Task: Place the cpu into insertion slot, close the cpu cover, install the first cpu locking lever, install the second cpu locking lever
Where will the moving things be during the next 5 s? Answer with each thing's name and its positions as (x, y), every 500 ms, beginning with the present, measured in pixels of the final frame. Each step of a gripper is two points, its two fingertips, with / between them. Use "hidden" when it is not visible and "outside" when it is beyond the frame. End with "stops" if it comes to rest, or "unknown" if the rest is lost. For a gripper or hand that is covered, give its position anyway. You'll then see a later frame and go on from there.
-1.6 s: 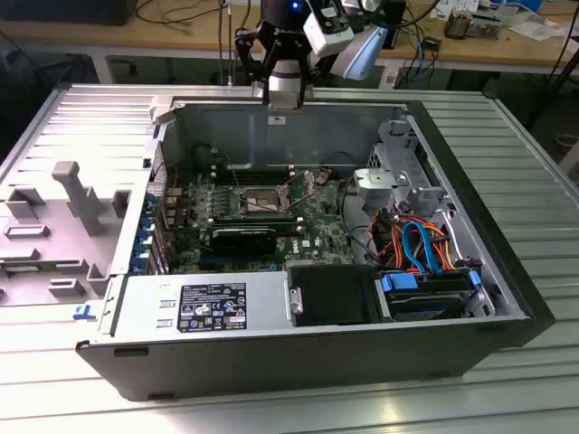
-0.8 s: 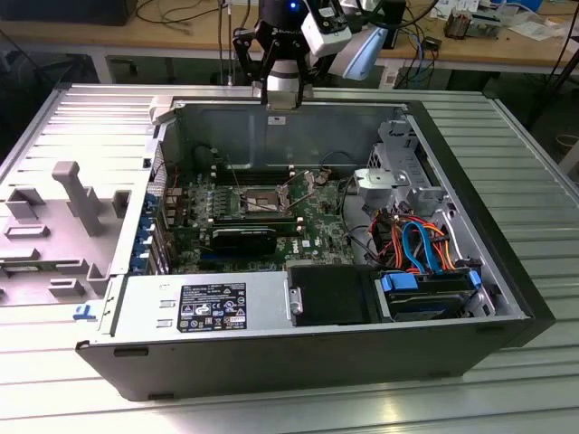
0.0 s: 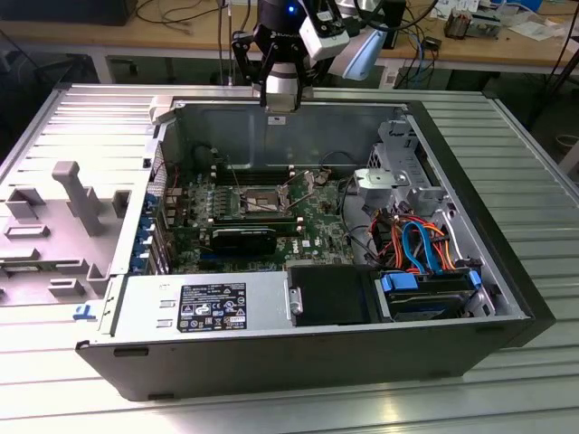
gripper: (294, 104)/(265, 103) (294, 106)/(265, 105) (294, 107)/(265, 106) (294, 108)/(265, 107) (294, 109)/(265, 108) (294, 110)/(265, 109) (294, 112)/(265, 111) stops

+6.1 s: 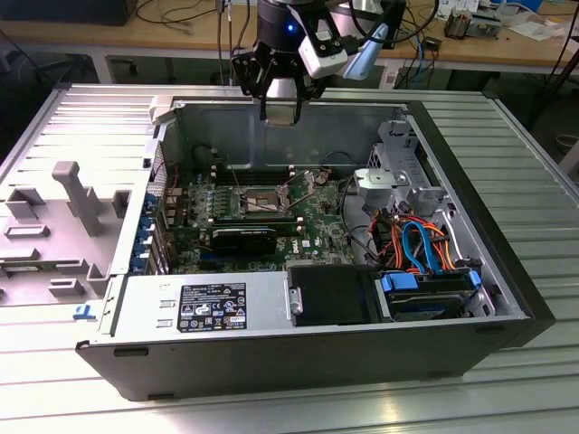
silver CPU chip: (280, 116) (280, 117) (280, 118) (280, 119) (280, 119) (280, 121) (280, 126) (280, 133) stops
gripper: (294, 118)/(265, 117) (294, 119)/(265, 118) (294, 119)/(265, 118) (294, 120)/(265, 119) (294, 122)/(265, 121) (294, 123)/(265, 122) (294, 125)/(265, 124) (294, 134)/(265, 133) stops

